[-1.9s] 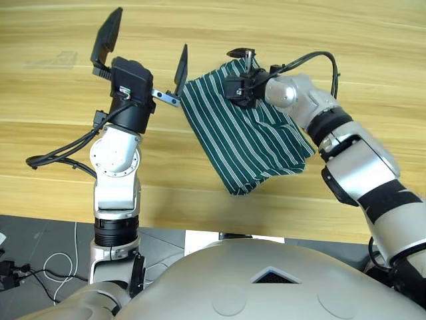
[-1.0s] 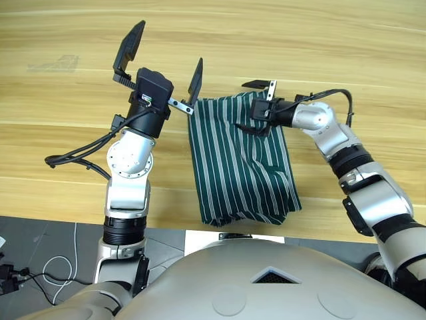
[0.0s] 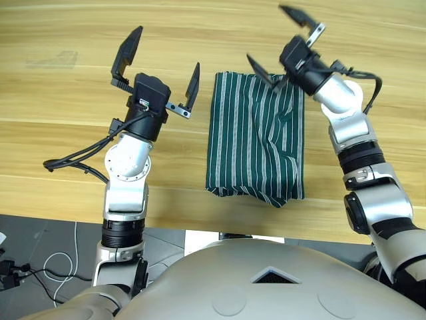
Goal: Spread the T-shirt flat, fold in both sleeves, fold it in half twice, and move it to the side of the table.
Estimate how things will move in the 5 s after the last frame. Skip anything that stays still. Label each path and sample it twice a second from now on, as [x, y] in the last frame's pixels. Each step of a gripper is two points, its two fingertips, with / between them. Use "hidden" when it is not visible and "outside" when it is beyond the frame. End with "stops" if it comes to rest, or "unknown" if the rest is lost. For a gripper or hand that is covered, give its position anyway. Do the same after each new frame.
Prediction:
left gripper: [141, 26]/[198, 63] [168, 72]/[201, 103] [194, 117]/[204, 144] [220, 163]/[207, 185] [219, 171]/[211, 182] [218, 175]/[213, 181] stops
right gripper: [280, 5]/[247, 54] [279, 62]/[260, 101] [279, 118]/[274, 148] [278, 174]/[288, 195] [277, 176]/[282, 189] [280, 176]/[283, 187] [285, 173]/[287, 188] [291, 171]/[291, 188] [291, 169]/[292, 188] [287, 166]/[291, 187] [286, 176]/[290, 183]

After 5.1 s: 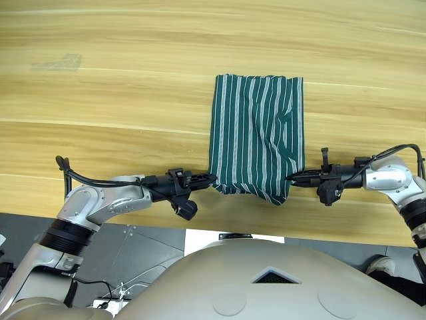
green striped T-shirt: [256, 137] [255, 139] [252, 136] [249, 133] [247, 130] [247, 127] [253, 120] [294, 109] [415, 131] [418, 133] [418, 133]
left gripper: [217, 177]/[214, 181] [216, 184]/[214, 188] [213, 157]/[212, 161] [211, 130]/[210, 134] [190, 94]/[197, 102] [133, 49]/[159, 59] [87, 20]/[128, 27] [83, 18]/[127, 26] [87, 39]/[130, 46] [113, 48]/[153, 55] [129, 46]/[168, 53]
right gripper: [286, 178]/[290, 183] [295, 169]/[294, 176] [290, 141]/[289, 149] [284, 114]/[283, 121] [286, 87]/[280, 96] [279, 67]/[267, 83] [258, 64]/[250, 81] [292, 81]/[290, 93] [418, 121]/[416, 139] outside outside

